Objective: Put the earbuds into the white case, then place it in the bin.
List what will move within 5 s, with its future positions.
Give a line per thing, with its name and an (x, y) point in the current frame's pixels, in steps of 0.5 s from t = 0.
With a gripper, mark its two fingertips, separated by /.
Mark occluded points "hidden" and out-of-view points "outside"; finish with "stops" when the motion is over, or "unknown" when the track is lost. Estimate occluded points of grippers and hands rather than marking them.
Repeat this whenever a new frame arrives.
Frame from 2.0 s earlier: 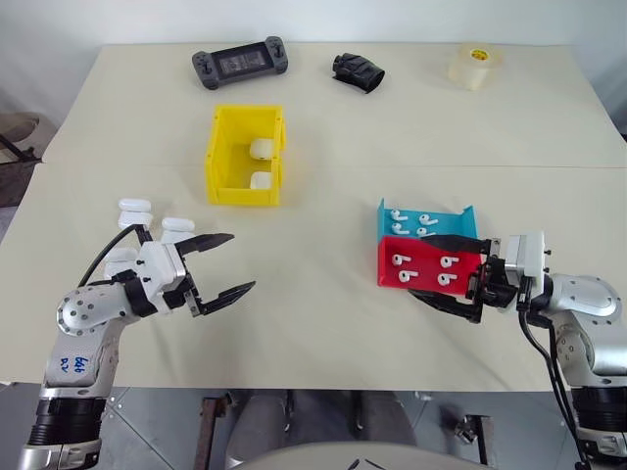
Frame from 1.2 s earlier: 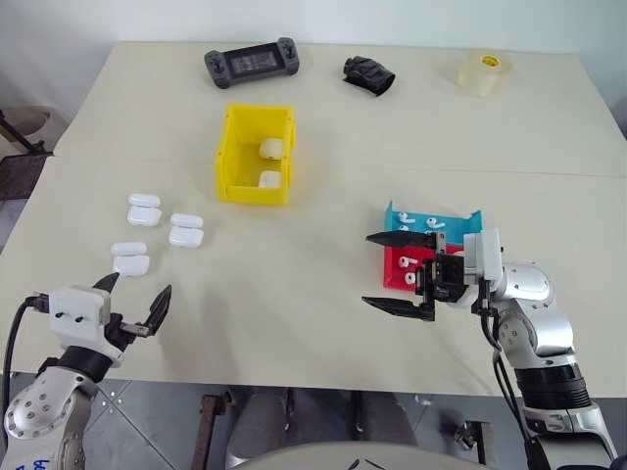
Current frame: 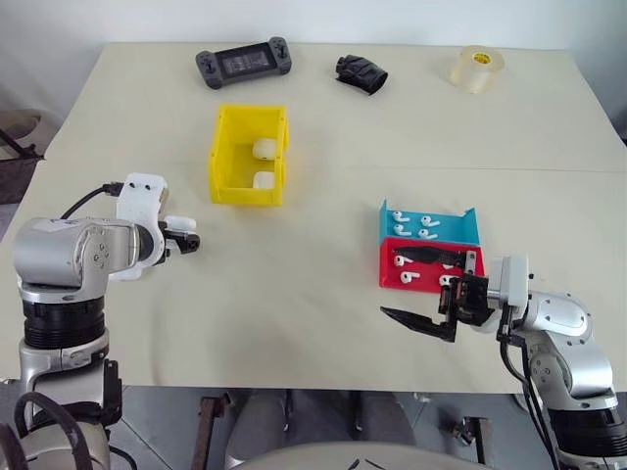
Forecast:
white earbud charging case: (179, 232) (183, 231) (188, 234) (247, 244) (333, 278) (352, 286) (370, 295) (368, 292) (364, 290) stops
white earbud: (447, 280) (450, 281) (447, 280) (450, 281) (452, 282) (453, 282) (455, 283) (455, 283) (455, 283) (454, 283) (457, 288)
left gripper: (160, 238)/(198, 241) (165, 237)/(202, 240) (170, 237)/(206, 244) (241, 233)/(262, 266) (325, 257)/(344, 306) (345, 262)/(361, 317) (364, 268)/(378, 327) (363, 264)/(376, 324) stops
right gripper: (393, 250)/(380, 307) (392, 248)/(378, 305) (392, 246)/(378, 304) (423, 237)/(409, 295) (492, 258)/(465, 308) (476, 262)/(459, 312) (460, 266)/(453, 316) (450, 264)/(456, 310) (444, 262)/(458, 310) (447, 271)/(458, 307) (449, 282)/(455, 301)

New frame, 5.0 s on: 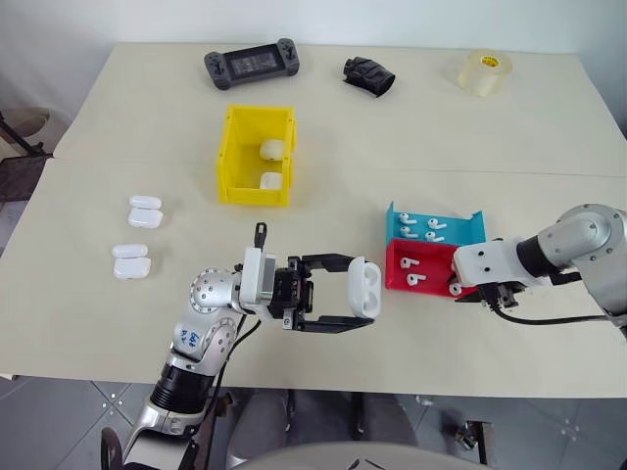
white earbud charging case: (364, 288) (362, 287) (360, 286) (355, 284) (350, 270) (359, 245) (359, 235) (362, 227) (366, 221) (357, 220) (355, 241)
white earbud: (457, 288) (452, 287) (448, 287) (434, 262) (422, 197) (381, 207) (372, 206) (378, 205) (386, 210) (375, 209) (368, 226)
left gripper: (361, 262)/(375, 320) (358, 262)/(373, 319) (356, 262)/(371, 318) (350, 259)/(364, 316) (344, 249)/(360, 305) (351, 229)/(370, 282) (353, 222)/(373, 270) (356, 217)/(377, 261) (359, 212)/(380, 255) (349, 211)/(371, 254) (348, 225)/(365, 275)
right gripper: (449, 282)/(455, 301) (443, 283)/(448, 299) (436, 284)/(441, 297) (426, 255)/(426, 267) (420, 184)/(413, 197) (379, 193)/(372, 206) (372, 193)/(363, 206) (378, 191)/(368, 204) (388, 196)/(377, 210) (385, 198)/(373, 212) (371, 215)/(362, 230)

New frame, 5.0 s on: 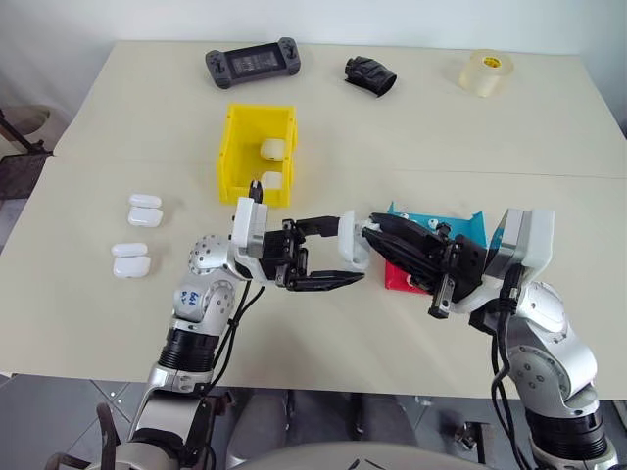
white earbud charging case: (355, 241) (358, 247) (352, 258) (344, 281) (329, 286) (326, 290) (339, 289) (350, 286) stops
white earbud: (368, 226) (368, 235) (361, 247) (354, 269) (342, 276) (339, 279) (349, 278) (358, 274) stops
left gripper: (348, 225)/(365, 275) (351, 228)/(368, 281) (346, 237)/(362, 292) (337, 262)/(355, 316) (321, 270)/(339, 325) (318, 270)/(335, 329) (333, 266)/(348, 324) (344, 264)/(359, 319) stops
right gripper: (371, 215)/(362, 230) (386, 207)/(368, 246) (441, 219)/(415, 270) (512, 252)/(486, 298) (493, 236)/(469, 284) (486, 234)/(464, 282) (472, 206)/(451, 251) (449, 189)/(436, 228) (440, 191)/(432, 228) (434, 199)/(429, 228) (427, 206)/(426, 221)

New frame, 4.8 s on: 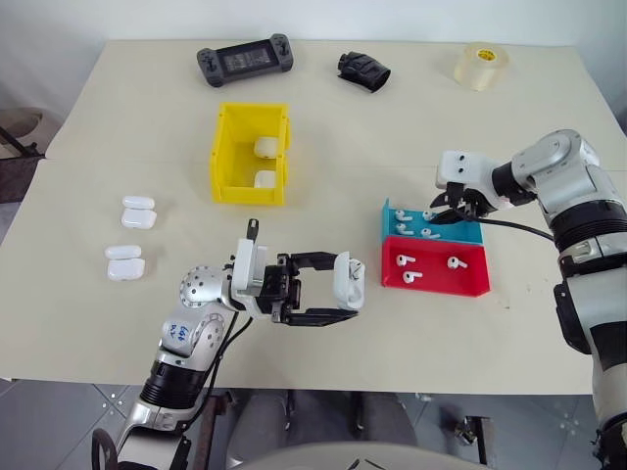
white earbud charging case: (349, 282) (349, 283) (348, 284) (346, 259) (359, 241) (372, 232) (373, 230) (375, 227) (369, 226) (360, 254) (354, 273)
white earbud: (357, 269) (357, 270) (356, 271) (354, 248) (366, 230) (380, 219) (382, 217) (385, 214) (377, 214) hidden hidden
white earbud: (430, 216) (427, 213) (422, 208) (422, 196) (407, 203) (385, 229) (382, 232) (384, 228) (377, 236) hidden hidden
left gripper: (344, 259)/(359, 313) (344, 261)/(359, 315) (343, 262)/(358, 316) (340, 241)/(357, 292) (352, 226)/(370, 276) (364, 219)/(384, 267) (365, 218)/(385, 265) (367, 215)/(387, 262) (361, 214)/(380, 261) (358, 238)/(364, 281) (356, 254)/(353, 294)
right gripper: (430, 206)/(428, 221) (423, 206)/(422, 221) (417, 204)/(417, 214) (421, 186)/(417, 200) (408, 191)/(402, 206) (387, 218)/(381, 233) (384, 221)/(376, 236) (387, 217)/(380, 232) (408, 229)/(392, 261) (388, 241)/(379, 259) (367, 258)/(365, 263)

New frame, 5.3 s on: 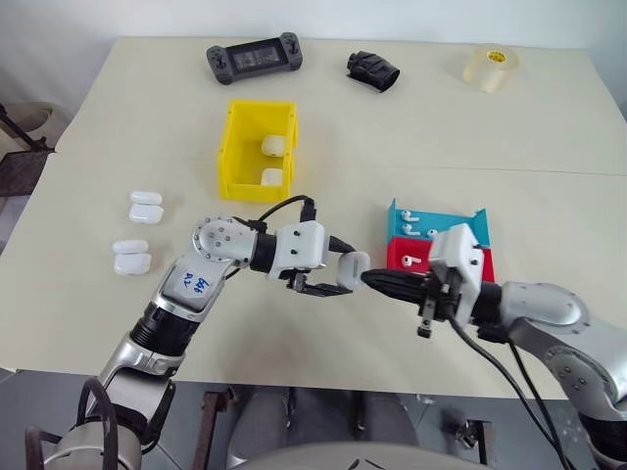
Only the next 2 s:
white earbud charging case: (354, 270) (283, 188) (245, 145) (260, 164) (262, 164)
left gripper: (356, 251)/(353, 291) (276, 178)/(295, 202) (222, 141)/(264, 148) (232, 173)/(276, 189) (245, 197)/(276, 235)
right gripper: (363, 273)/(361, 278) (411, 251)/(395, 280) (432, 229)/(405, 274) (431, 228)/(404, 272) (433, 233)/(407, 277)

